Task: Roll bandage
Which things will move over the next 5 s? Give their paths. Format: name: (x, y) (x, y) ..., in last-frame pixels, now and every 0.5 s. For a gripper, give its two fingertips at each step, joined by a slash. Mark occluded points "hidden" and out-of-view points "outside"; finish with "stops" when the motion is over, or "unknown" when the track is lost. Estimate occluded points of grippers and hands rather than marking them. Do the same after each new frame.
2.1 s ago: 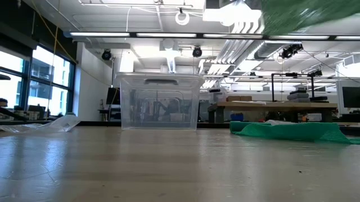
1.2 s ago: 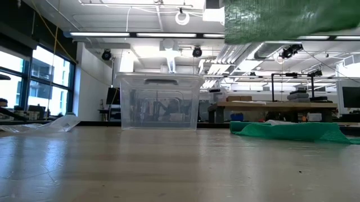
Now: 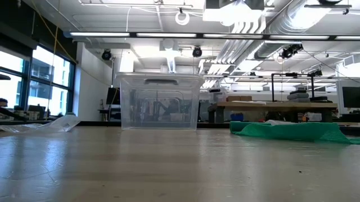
dark green bandage: hidden hidden hidden hidden hidden (295, 13) (267, 31) (294, 21) hidden hidden hidden

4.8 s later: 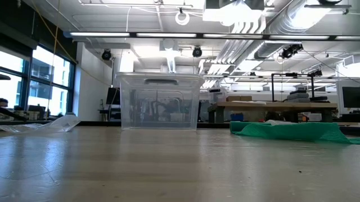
dark green bandage: hidden hidden (284, 12) (266, 22) (298, 12) (293, 17) (287, 18) (308, 16) (335, 31) (322, 56) (282, 55)

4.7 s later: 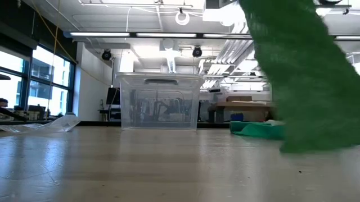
dark green bandage: (309, 65) (264, 49) (263, 48) (312, 34) (341, 25) hidden (279, 1) (295, 1) (305, 1) (315, 1) (295, 24)
robot's left gripper: outside outside outside outside outside outside (233, 6)/(234, 6) outside outside outside (293, 35)/(293, 35)
robot's right gripper: outside outside outside/(263, 17) outside outside outside outside outside outside outside outside

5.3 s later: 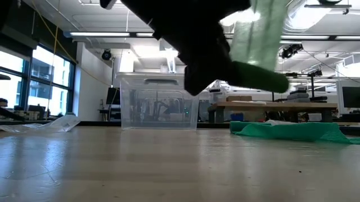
dark green bandage: (256, 59) (212, 27) (190, 8) hidden hidden hidden hidden hidden (283, 21) hidden hidden
robot's left gripper: (235, 86)/(235, 86) (193, 42)/(193, 42) (174, 12)/(174, 12) (190, 29)/(190, 29) outside (255, 24)/(255, 24) (190, 44)/(190, 44) outside outside outside outside
robot's right gripper: outside outside outside outside outside outside outside outside (248, 18)/(248, 18) outside outside

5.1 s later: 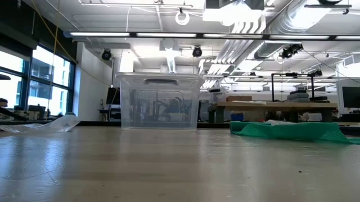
dark green bandage: hidden hidden hidden (292, 6) hidden hidden hidden (174, 24) (203, 16) (274, 39) (234, 34)
robot's left gripper: outside outside outside outside outside outside outside (151, 37)/(151, 37) outside outside outside
robot's right gripper: outside outside outside (263, 22)/(263, 22) (229, 18)/(229, 18) outside outside outside outside (258, 51)/(258, 51) (206, 45)/(206, 45)

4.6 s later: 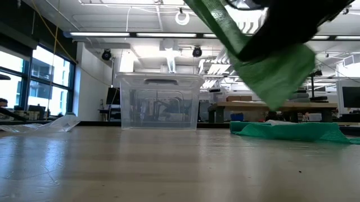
dark green bandage: (256, 50) (229, 29) (240, 21) (283, 14) (271, 27) (229, 34) (237, 36) (224, 38) (213, 39) (290, 107) (319, 135)
robot's right gripper: (241, 58)/(241, 58) (202, 40)/(202, 40) outside outside outside outside outside outside outside outside (260, 27)/(260, 27)

